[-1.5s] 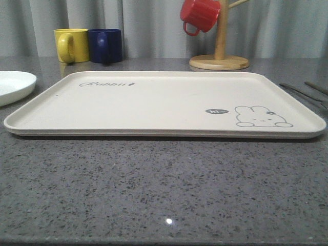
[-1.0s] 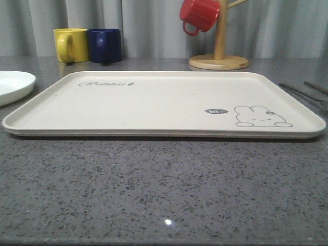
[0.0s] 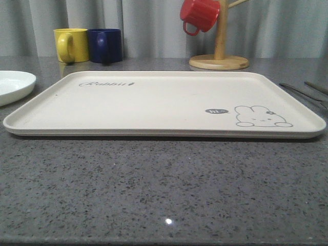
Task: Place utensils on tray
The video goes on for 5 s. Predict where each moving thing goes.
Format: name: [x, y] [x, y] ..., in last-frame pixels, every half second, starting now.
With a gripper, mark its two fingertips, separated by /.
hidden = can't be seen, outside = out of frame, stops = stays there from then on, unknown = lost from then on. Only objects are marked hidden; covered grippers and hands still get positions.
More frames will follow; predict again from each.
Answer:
white plate: [13, 88] [13, 88] [13, 88] [14, 88] [15, 88] [18, 87] [10, 13] [71, 30] [117, 86] [115, 97] [115, 97]
robot's left gripper: outside outside outside outside outside outside outside outside [55, 48]/[56, 48] [46, 55]/[65, 49] outside

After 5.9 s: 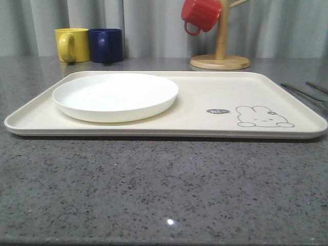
metal fork: [310, 96] [310, 96] [310, 96] [310, 96] [310, 96] [310, 89] [311, 82] [272, 71] [234, 77] [215, 100] [212, 104]
robot's right gripper: outside outside outside outside [302, 77]/[327, 80] [300, 89]/[322, 93] [310, 86]/[313, 86] [282, 32]/[286, 33] [220, 70]/[224, 71] [205, 85]/[209, 86] [198, 86]/[214, 89]

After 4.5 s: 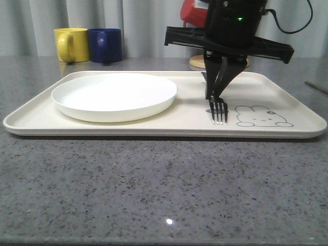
pair of metal chopsticks: [319, 89] [319, 89] [319, 89] [319, 89] [319, 89] [312, 84] [297, 72] [267, 70] [239, 99] [236, 105] [236, 105]
robot's right gripper: [205, 85]/[209, 86] [198, 86]/[214, 89] [241, 43]/[256, 45] [327, 63]/outside outside outside outside [251, 51]/[258, 52] [226, 85]/[233, 86] [220, 85]/[239, 89] [308, 36]/outside

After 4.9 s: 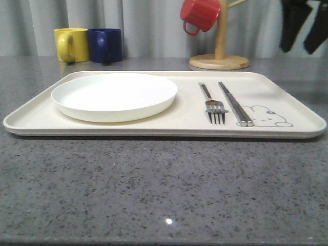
metal spoon: hidden hidden hidden hidden hidden [303, 55] [272, 96] [268, 102] [266, 105] stops
robot's right gripper: [276, 40]/[297, 43] outside outside outside outside [293, 40]/[298, 41] [255, 77]/[258, 77] [250, 85]/[260, 87] [255, 70]/[272, 73] outside outside

